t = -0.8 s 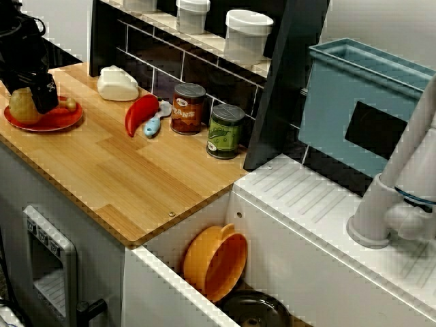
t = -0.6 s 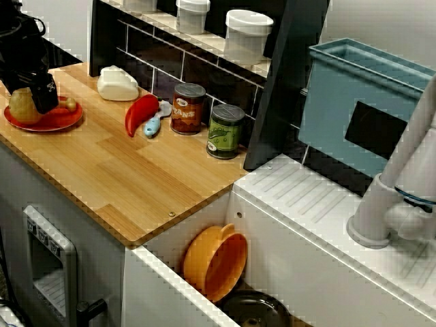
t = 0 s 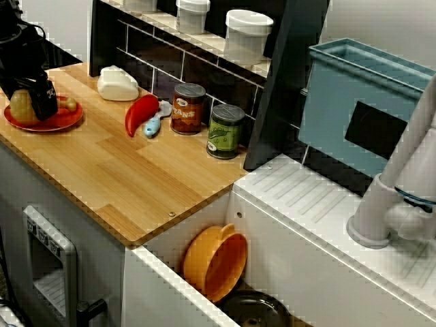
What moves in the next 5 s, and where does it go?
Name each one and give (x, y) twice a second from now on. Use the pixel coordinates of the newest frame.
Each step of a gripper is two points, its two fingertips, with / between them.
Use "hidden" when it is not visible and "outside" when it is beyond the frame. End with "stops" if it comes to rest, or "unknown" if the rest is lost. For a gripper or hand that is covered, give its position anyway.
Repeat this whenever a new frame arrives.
yellow toy chicken drumstick: (36, 106) (36, 106) (37, 106) (38, 106) (49, 105) (72, 102) (83, 93) (91, 134) (113, 157) (130, 176) (131, 175)
red plate: (44, 114) (44, 114) (44, 114) (45, 114) (52, 114) (69, 113) stops
black robot gripper: (47, 117)/(19, 103) (47, 117)/(19, 103) (44, 117)/(19, 103) (43, 117)/(19, 104) (54, 114)/(29, 102) (76, 110)/(50, 97) (87, 101)/(61, 88) (96, 145)/(67, 131) (118, 170)/(90, 155) (136, 191)/(108, 174) (137, 190)/(109, 174)

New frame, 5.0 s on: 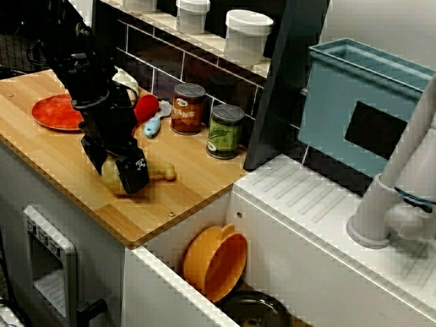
yellow toy chicken drumstick: (131, 175) (130, 175) (125, 175) (123, 173) (123, 170) (122, 167) (122, 164) (122, 162) (121, 164) (122, 164) (124, 171)
black robot gripper: (137, 190)/(109, 174) (135, 189)/(107, 173) (126, 184)/(99, 171) (122, 169)/(95, 159) (121, 146)/(93, 142) (106, 133)/(80, 130) (82, 126)/(60, 122) (64, 125)/(47, 121) (72, 146)/(61, 144) (93, 154)/(83, 153) (121, 156)/(108, 156)

